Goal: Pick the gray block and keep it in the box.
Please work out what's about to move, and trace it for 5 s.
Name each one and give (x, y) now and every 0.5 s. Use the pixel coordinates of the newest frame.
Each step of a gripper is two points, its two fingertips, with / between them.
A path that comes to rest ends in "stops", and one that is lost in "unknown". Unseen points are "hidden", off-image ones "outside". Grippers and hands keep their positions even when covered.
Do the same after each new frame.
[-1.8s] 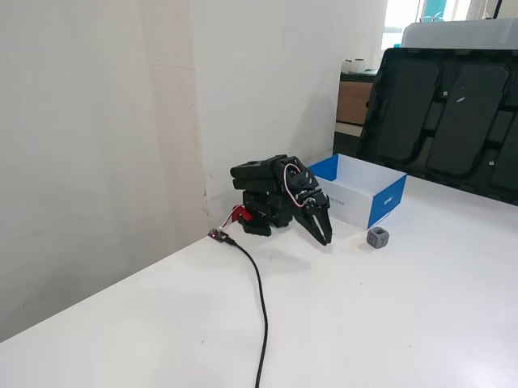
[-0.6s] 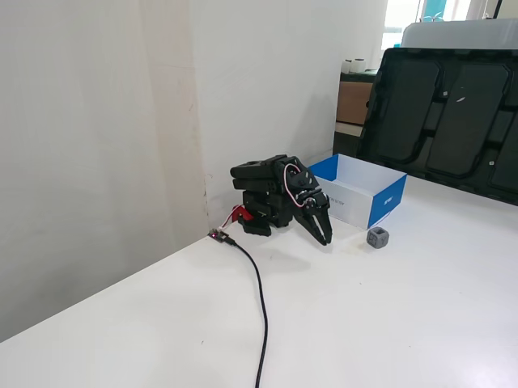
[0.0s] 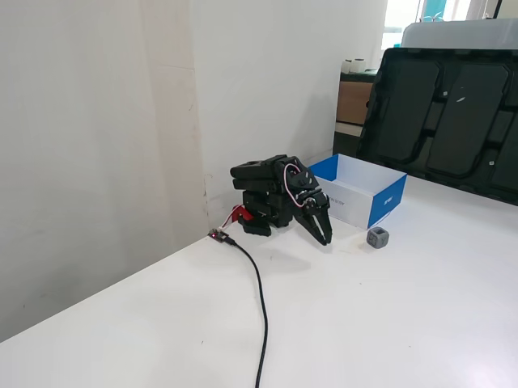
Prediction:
gripper: (328, 244)/(328, 244) (332, 242)/(332, 242) (344, 233)/(344, 233) (352, 224)/(352, 224) (361, 223)/(361, 223) (365, 225)/(365, 225) (364, 230)/(382, 224) (364, 230)/(383, 224) (366, 237)/(384, 232) (368, 242)/(386, 236) (367, 245)/(380, 241)

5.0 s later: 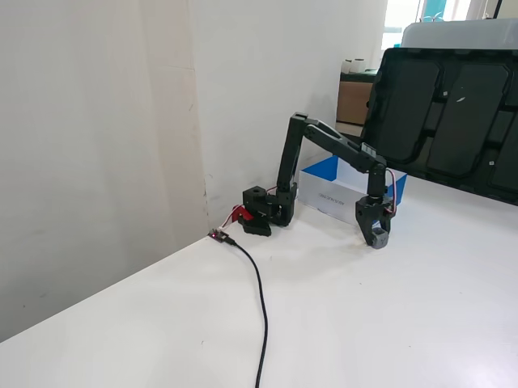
gray block: (378, 238) (384, 235) (392, 216) (395, 188) (382, 162) (367, 154) hidden hidden hidden hidden hidden
gripper: (368, 245)/(380, 241) (375, 243)/(385, 239) (383, 227)/(394, 224) (387, 195)/(399, 192) (378, 167)/(388, 161) (355, 163)/(363, 158) (351, 163)/(365, 154) (359, 165)/(362, 163) (376, 189)/(380, 188) (355, 227)/(359, 227) (341, 238)/(344, 238)

